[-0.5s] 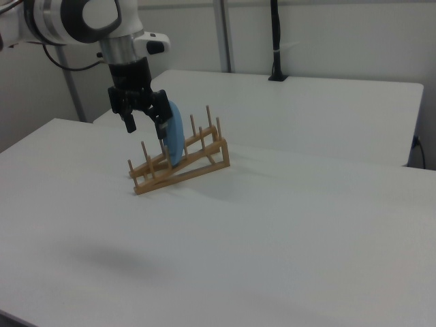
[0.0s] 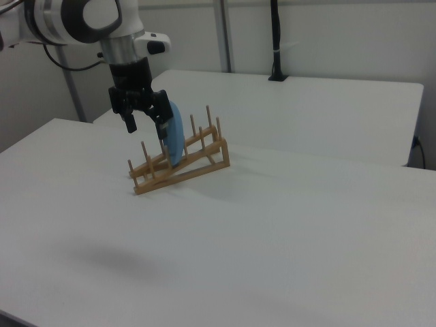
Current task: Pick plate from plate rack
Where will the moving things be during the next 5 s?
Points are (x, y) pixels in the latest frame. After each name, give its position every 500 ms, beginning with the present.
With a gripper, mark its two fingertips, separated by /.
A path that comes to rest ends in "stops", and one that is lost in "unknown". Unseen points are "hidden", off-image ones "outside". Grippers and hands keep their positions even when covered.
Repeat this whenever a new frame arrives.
blue plate: (173, 134) (173, 134) (173, 134) (173, 134) (173, 134) (173, 131) (172, 128) (173, 117) (166, 117) (149, 135) (132, 153)
gripper: (163, 137)/(135, 132) (163, 137)/(135, 132) (169, 131)/(142, 126) (173, 112)/(150, 110) (179, 118)/(162, 119) (182, 124)/(175, 125) (181, 126)/(178, 127) (184, 118)/(183, 119) (186, 99)/(185, 100) (175, 104)/(174, 103) (162, 133)/(161, 133)

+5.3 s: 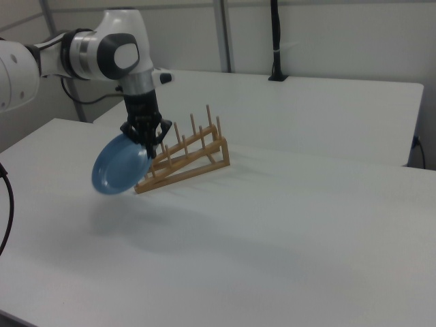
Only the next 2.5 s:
blue plate: (123, 163) (121, 208) (121, 240) (124, 245) (126, 249) (127, 250)
gripper: (155, 156)/(153, 156) (150, 202)/(148, 202) (165, 236)/(163, 236) (180, 234)/(163, 235) (191, 188)/(156, 192) (167, 144)/(137, 144)

